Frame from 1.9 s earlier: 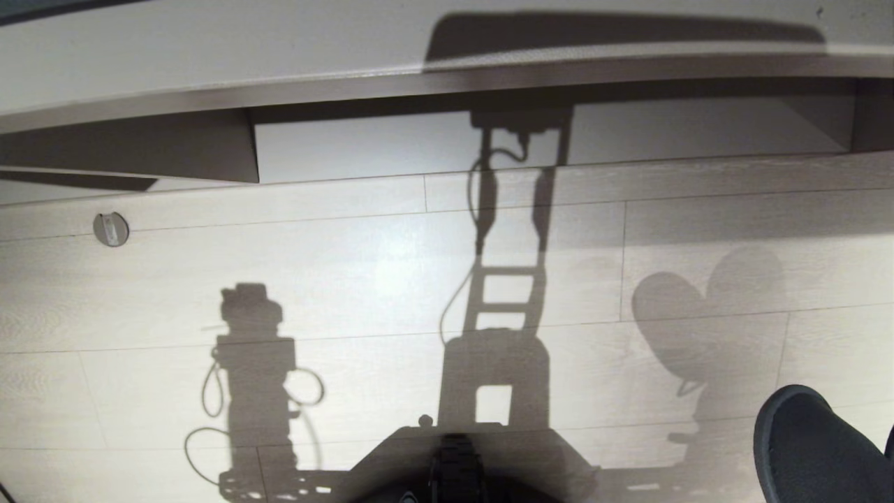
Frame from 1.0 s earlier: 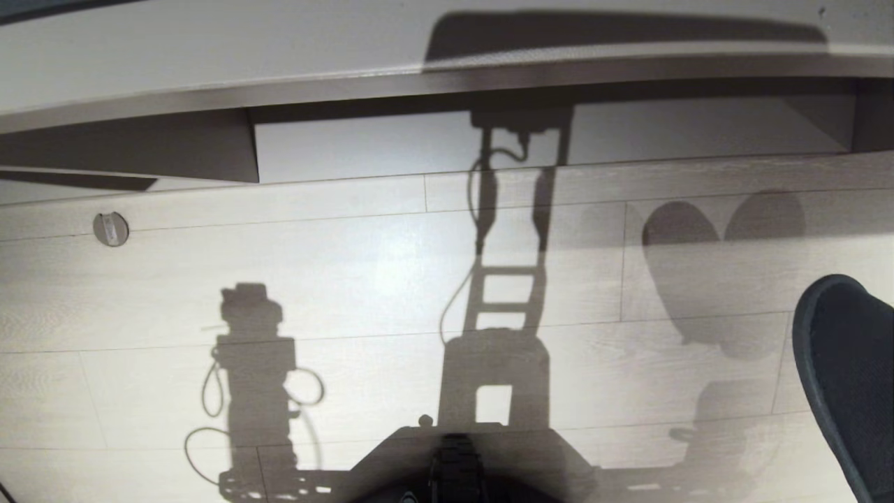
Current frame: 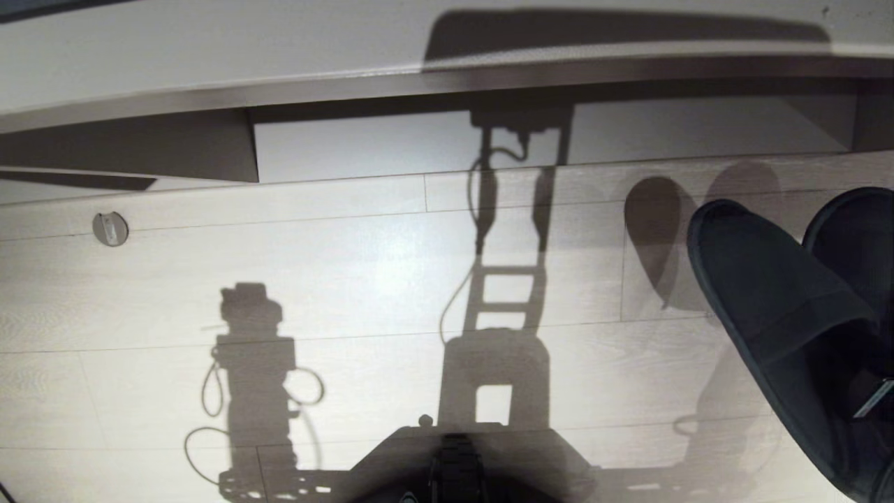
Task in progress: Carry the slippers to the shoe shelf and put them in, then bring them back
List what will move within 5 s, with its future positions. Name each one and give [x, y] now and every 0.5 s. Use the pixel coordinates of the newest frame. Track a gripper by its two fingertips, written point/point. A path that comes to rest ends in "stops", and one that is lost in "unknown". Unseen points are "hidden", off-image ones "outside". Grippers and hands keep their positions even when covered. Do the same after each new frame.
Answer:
dark slipper: [789, 342] [770, 269] [758, 216] [730, 177] [718, 154] [706, 131] [697, 110] [689, 92] [688, 86] [685, 86] [676, 87]
dark slipper: [870, 321] [854, 259] [842, 208] [817, 172] [801, 150] [785, 129] [774, 111] [766, 94] stops
robot's right gripper: [817, 322]/[820, 321] [797, 253]/[800, 253] [788, 208]/[790, 208] [763, 176]/[766, 176] [743, 159]/[745, 159] [736, 129]/[739, 129] [731, 104]/[733, 104] [731, 79]/[733, 79] [731, 73]/[733, 73] [722, 76]/[742, 77] [705, 76]/[760, 79]

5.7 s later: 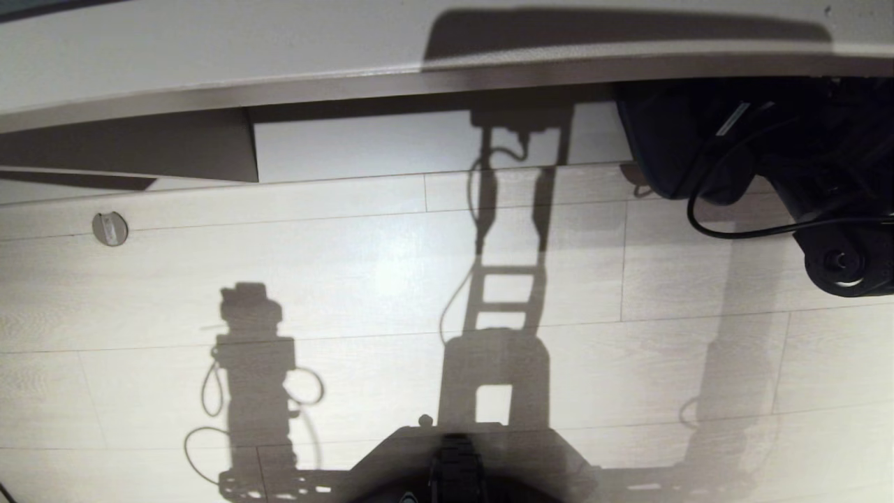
dark slipper: [665, 88] [662, 92] [659, 96] [653, 102] [645, 112] [641, 118] [639, 122] [646, 122] stops
dark slipper: [754, 91] [759, 96] [762, 101] [759, 105] stops
robot's right gripper: [698, 78]/[768, 80] [697, 81]/[771, 84] [700, 83]/[777, 85] [697, 90]/[774, 92] [685, 110]/[761, 111] [682, 121]/[757, 121] [669, 125]/[741, 128] [691, 109]/[769, 112] [709, 116]/[790, 119] [719, 146]/[802, 147] [770, 176]/[819, 174]

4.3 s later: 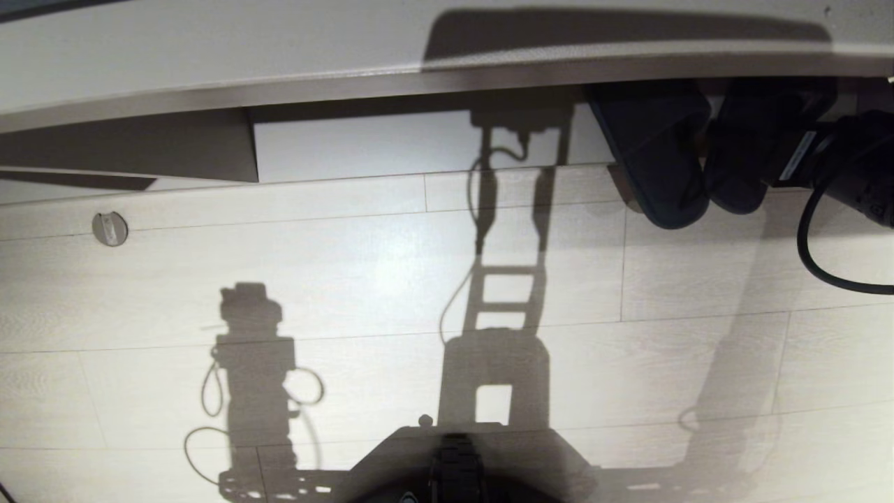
robot's right gripper: [713, 132]/[795, 134] [740, 165]/[811, 164] [794, 219]/[796, 219] [788, 320]/[790, 319] [869, 356]/[872, 355] outside outside outside outside outside [853, 378]/[856, 377]

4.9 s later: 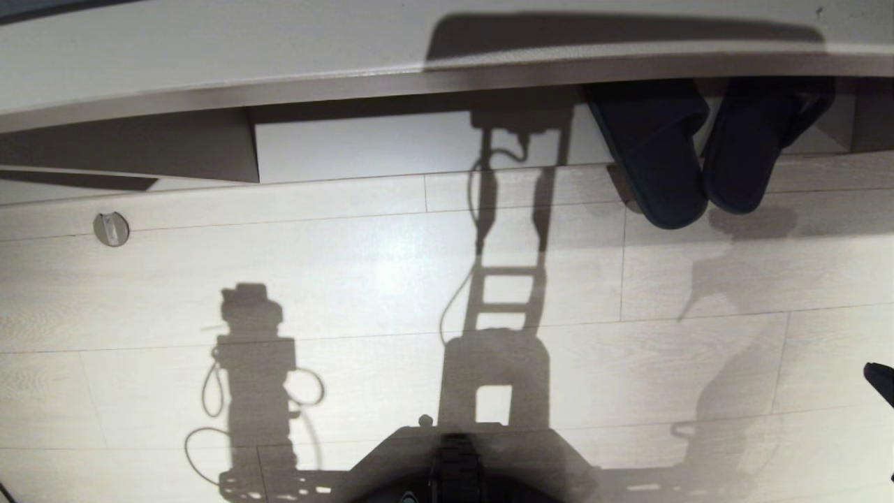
robot's right gripper: [869, 373]/[872, 373] [810, 358]/[813, 358] [784, 324]/[786, 324] [759, 281]/[762, 281] [714, 260]/[753, 253] [694, 218]/[761, 207] [682, 184]/[759, 171] [664, 161]/[742, 149] [651, 143]/[729, 130] [646, 120]/[725, 109] [645, 110]/[725, 101]

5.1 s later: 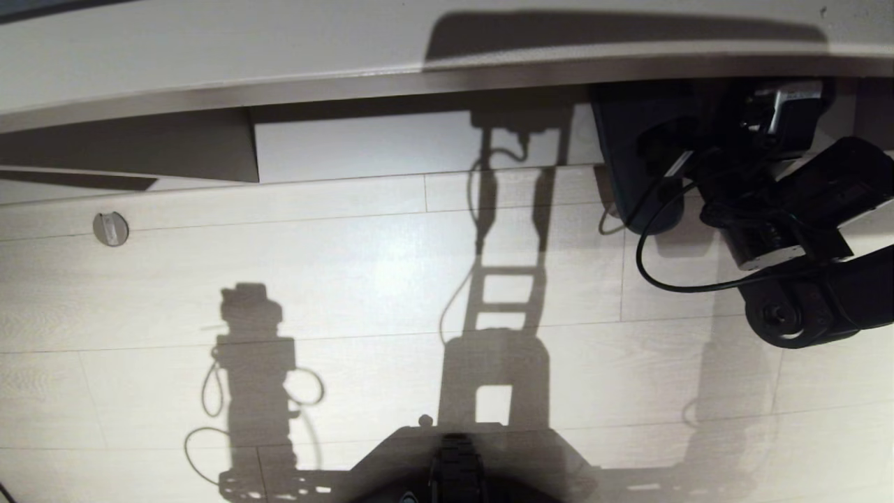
dark slipper: [643, 123] [643, 123] [644, 123] [656, 122] [664, 121] [672, 120] [675, 119] [676, 117] [679, 115] [682, 112] [688, 106]
dark slipper: [761, 109] [763, 108] [764, 108] [767, 108] [770, 108] [774, 109] [775, 109] [777, 108] [779, 106] [780, 103] [783, 96]
robot's right gripper: [646, 110]/[726, 102] [664, 100]/[747, 97] [678, 93]/[765, 91] [695, 92]/[783, 90] [709, 86]/[802, 84] [725, 94]/[819, 94] [721, 116]/[811, 117] [733, 111]/[827, 114] [736, 138]/[829, 141] [733, 137]/[823, 143] [749, 103]/[839, 111]

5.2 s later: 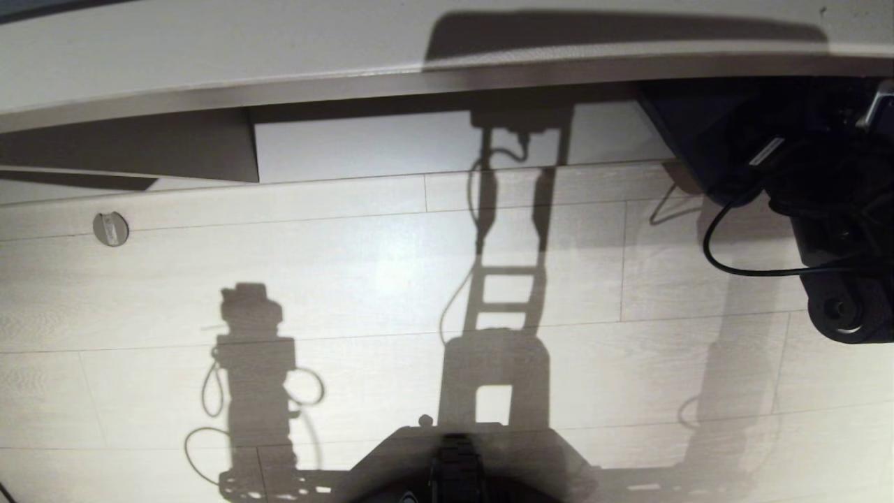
dark slipper: [691, 102] [691, 93] [692, 80] [694, 70] [698, 66] [709, 62] [719, 59] [727, 63] [735, 84] [734, 122] [742, 140]
dark slipper: [785, 91] [782, 84] [778, 73] [778, 65] [779, 63] [783, 61] [790, 60] [801, 64] [813, 85] [823, 123] [837, 140]
robot's right gripper: [747, 102]/[834, 112] [733, 99]/[814, 108] [737, 71]/[819, 78] [737, 58]/[820, 64] [736, 55]/[819, 62] [758, 57]/[798, 60] [777, 58]/[779, 59] [800, 51]/[803, 51] [798, 86]/[801, 87] [799, 137]/[801, 137] [832, 148]/[834, 148]

